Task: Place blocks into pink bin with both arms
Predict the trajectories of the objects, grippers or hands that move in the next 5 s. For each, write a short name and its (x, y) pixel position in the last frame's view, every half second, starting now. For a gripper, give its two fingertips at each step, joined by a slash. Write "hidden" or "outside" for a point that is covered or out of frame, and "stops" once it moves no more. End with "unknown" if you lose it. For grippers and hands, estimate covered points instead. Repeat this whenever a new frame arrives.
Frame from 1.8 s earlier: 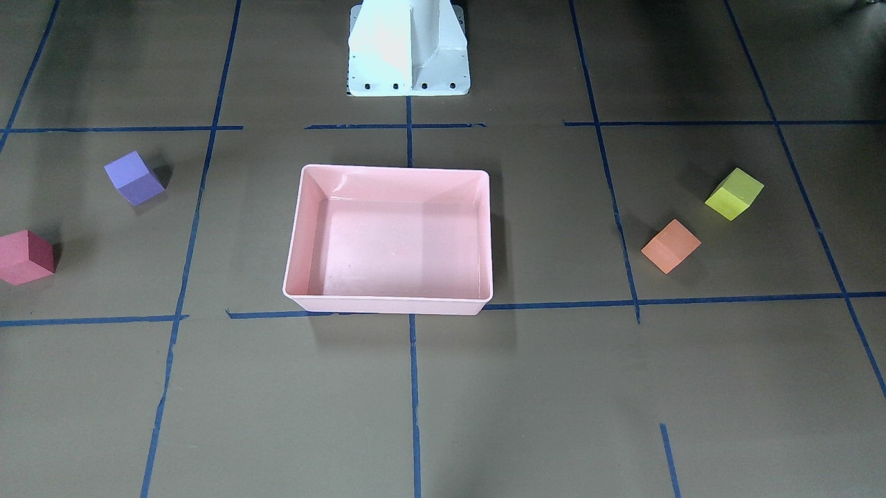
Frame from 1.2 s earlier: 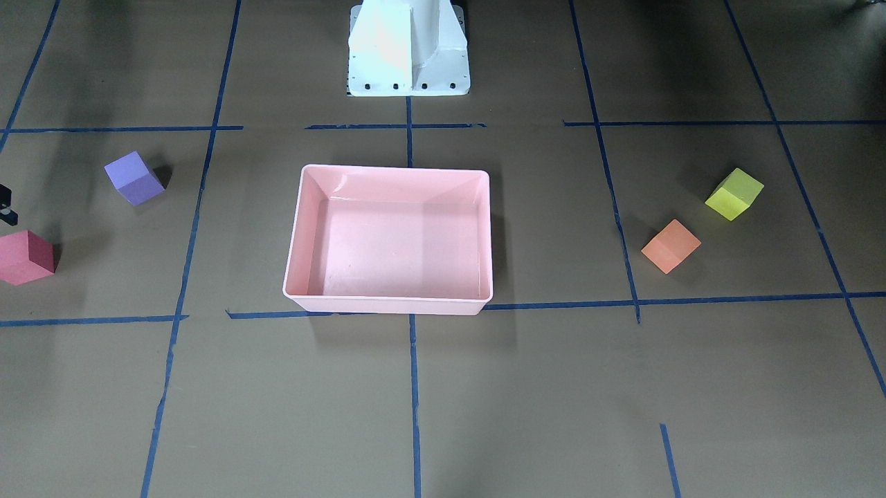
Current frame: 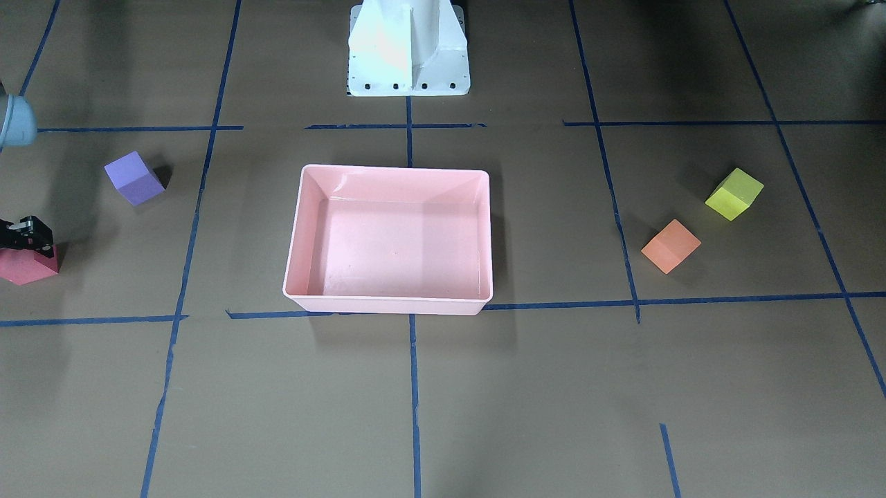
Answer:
red block: (28, 259) (99, 255) (170, 252) (234, 254) (298, 256) (361, 259) stops
robot's left gripper: outside outside outside outside outside (871, 214)/(813, 184) (767, 235)/(724, 199) (724, 247)/(683, 214) (699, 246)/(661, 215) (689, 252)/(650, 221) (690, 252)/(651, 220)
robot's right gripper: (53, 250)/(3, 264) (74, 256)/(36, 266) (199, 245)/(160, 249) (357, 220)/(316, 215) (376, 221)/(320, 212) (269, 249)/(207, 248) (80, 254)/(8, 268) (4, 218)/outside outside stops

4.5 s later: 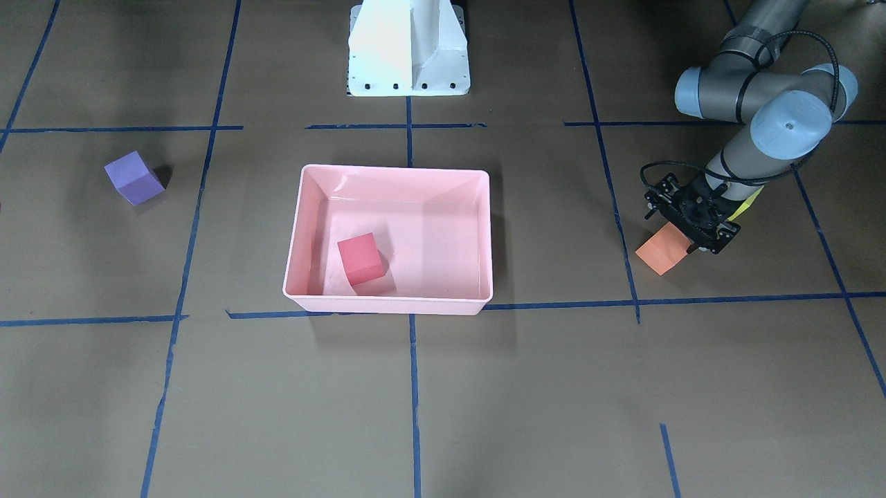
orange block: (664, 248) (662, 249) (661, 249) (661, 250) (660, 250) (658, 249) (658, 245) (569, 223) (491, 213) (416, 208) (367, 205)
robot's left gripper: (689, 252)/(650, 221) (690, 252)/(651, 220) (694, 256)/(653, 226) (693, 260)/(652, 232) (680, 263)/(641, 234) (677, 262)/(646, 240) (679, 253)/(645, 235) (603, 230)/(563, 218) (488, 203)/(444, 198) (490, 200)/(434, 196) (496, 202)/(441, 198)
robot's right gripper: outside outside outside outside outside outside outside outside (18, 201)/outside (94, 170)/(33, 186) (147, 157)/(95, 174)

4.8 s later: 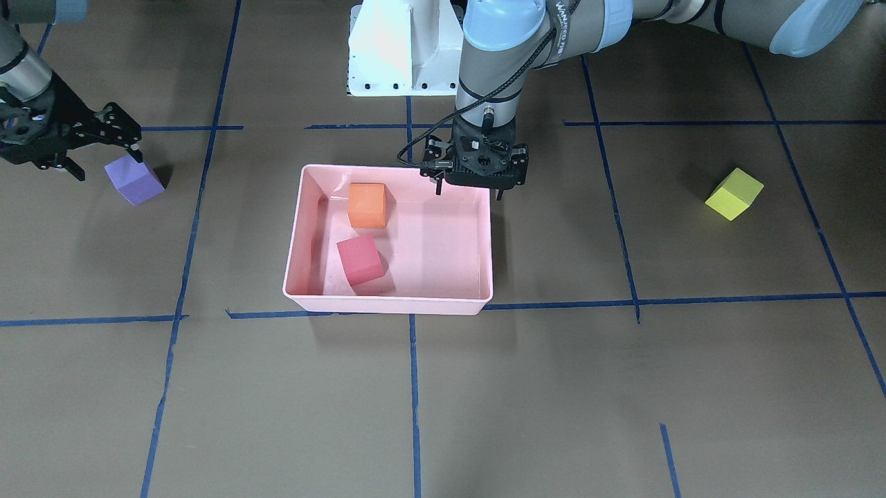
purple block: (134, 178) (133, 179) (131, 180) (134, 181) (139, 182) (188, 183) (259, 183) (330, 184) (413, 212) (444, 227) (448, 237)
robot's left gripper: (495, 202)/(440, 198) (496, 203)/(442, 198) (496, 202)/(441, 198) (496, 202)/(442, 198) (497, 202)/(442, 197) (554, 213)/(502, 199) (686, 232)/(633, 207) (815, 221)/(759, 192) (828, 213)/(773, 185) (822, 204)/(767, 181) (788, 194)/(740, 170)
robot's right gripper: (137, 160)/(83, 177) (146, 154)/(96, 174) (142, 161)/(94, 181) (148, 164)/(104, 184) (149, 169)/(118, 182) (182, 177)/(149, 187) (251, 176)/(215, 182) (355, 175)/(317, 176) (454, 193)/(416, 189) (456, 196)/(400, 192) (337, 202)/(278, 206)

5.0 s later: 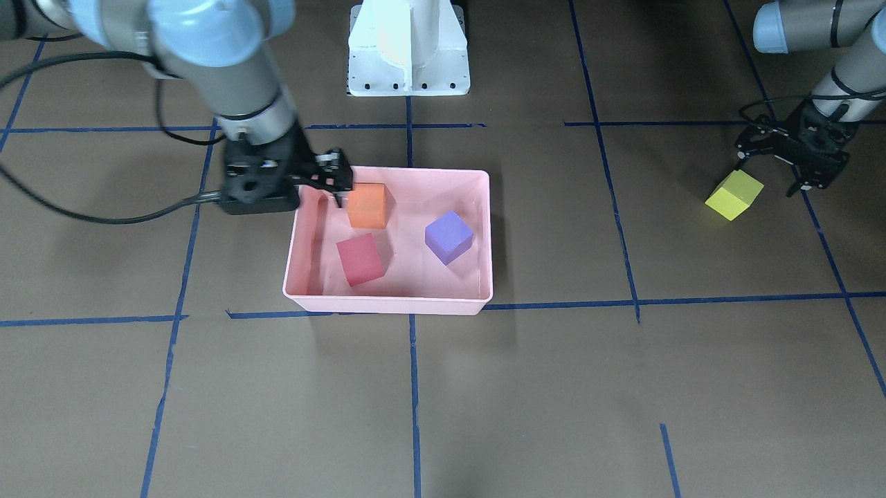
yellow block: (734, 194) (734, 194) (734, 194) (732, 194) (730, 194) (721, 195) (709, 196) (638, 196) (553, 208) (438, 246) (401, 261)
robot's left gripper: (788, 194)/(740, 170) (775, 196)/(728, 174) (768, 198)/(723, 177) (762, 200)/(719, 178) (746, 207)/(706, 185) (721, 201)/(695, 185) (714, 209)/(689, 195) (670, 214)/(639, 201) (554, 201)/(519, 193) (453, 202)/(415, 198) (476, 199)/(419, 190)
robot's right gripper: (337, 202)/(278, 206) (262, 203)/(201, 212) (253, 204)/(192, 213) (249, 205)/(188, 214) (247, 207)/(186, 215) (247, 207)/(187, 215) (247, 206)/(186, 215) (195, 211)/(131, 225) (39, 207)/outside outside outside

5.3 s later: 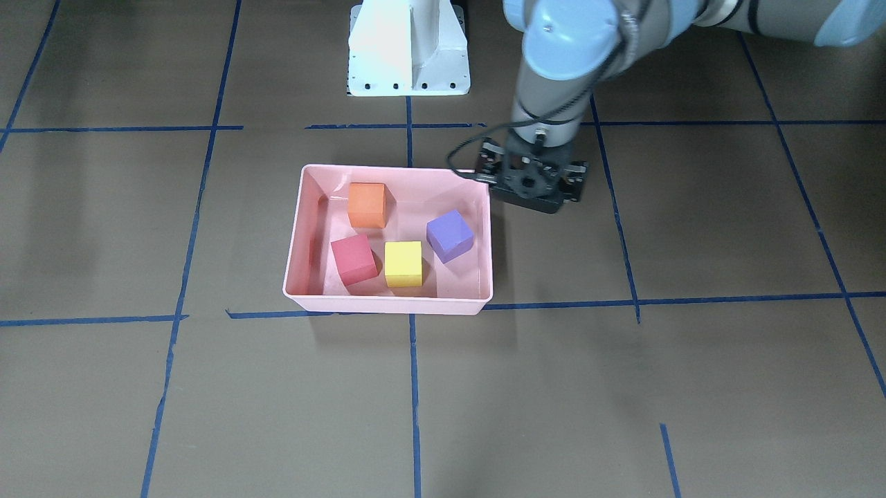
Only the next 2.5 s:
robot's left gripper: (544, 210)/(488, 197) (716, 235)/(655, 216) outside/(859, 189) outside outside outside

